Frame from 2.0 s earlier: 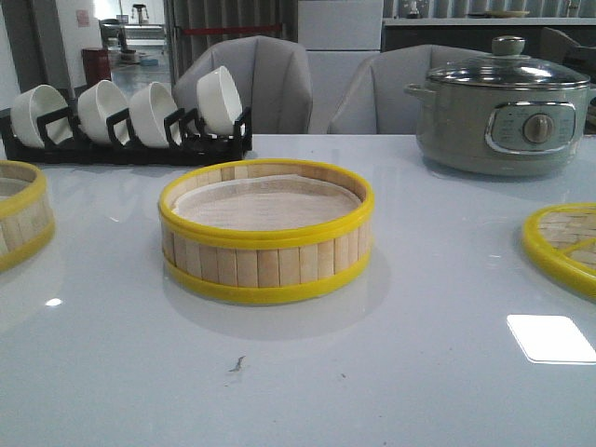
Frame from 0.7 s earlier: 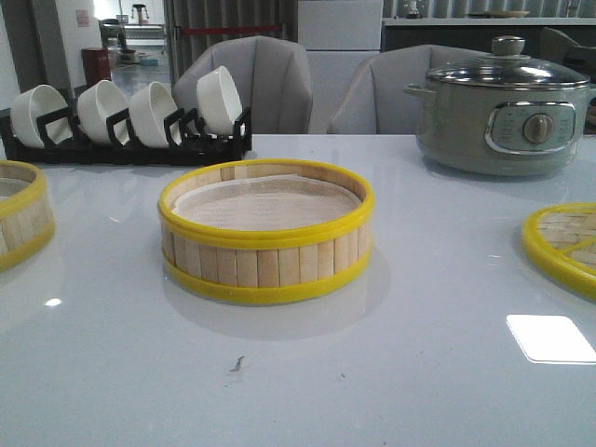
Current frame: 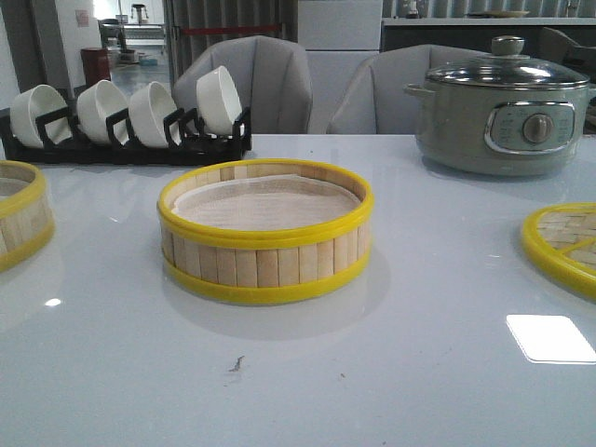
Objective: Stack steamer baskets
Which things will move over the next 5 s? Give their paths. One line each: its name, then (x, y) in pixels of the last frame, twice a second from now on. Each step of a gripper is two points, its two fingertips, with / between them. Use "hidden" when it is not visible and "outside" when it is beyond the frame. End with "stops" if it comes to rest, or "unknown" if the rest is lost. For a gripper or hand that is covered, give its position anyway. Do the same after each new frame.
robot's left gripper: outside outside outside outside outside outside outside outside outside outside/(7, 144) (24, 166)/(77, 169)

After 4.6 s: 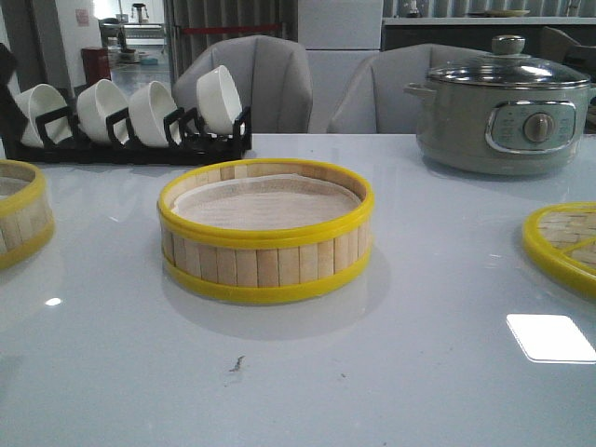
bamboo steamer basket with yellow rims: (19, 214) (19, 214) (19, 214) (54, 200) (113, 177) (172, 154) (227, 158) (252, 168) (258, 170) stops
robot's left gripper: outside/(23, 154) (28, 170)/(80, 173) (21, 205)/(72, 207) (33, 234)/(74, 236) (69, 196)/(82, 196) (245, 112)/(259, 114) (342, 152)/(356, 155) (371, 175)/(385, 178) (371, 180)/(385, 183) (368, 167)/(406, 176) (372, 101)/(406, 108)

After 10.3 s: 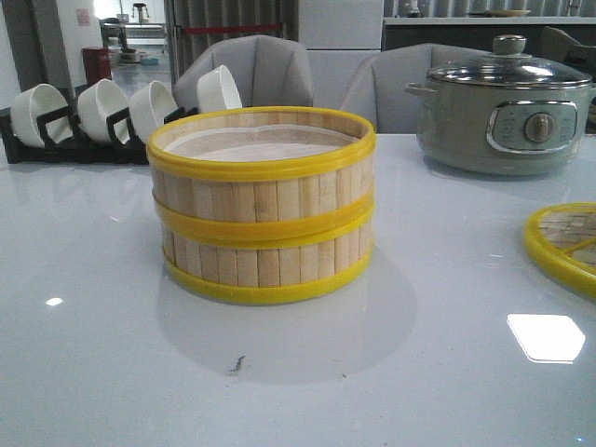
woven steamer lid with yellow rim: (570, 248) (570, 248) (570, 248) (570, 249) (550, 160) (345, 61) (307, 82) (280, 111) (263, 130) stops
robot's right gripper: outside outside outside outside (581, 89)/outside outside (263, 50)/(285, 51) (264, 58)/(285, 58) (261, 59)/(282, 58) (260, 58)/(281, 58) (233, 34)/(273, 36)

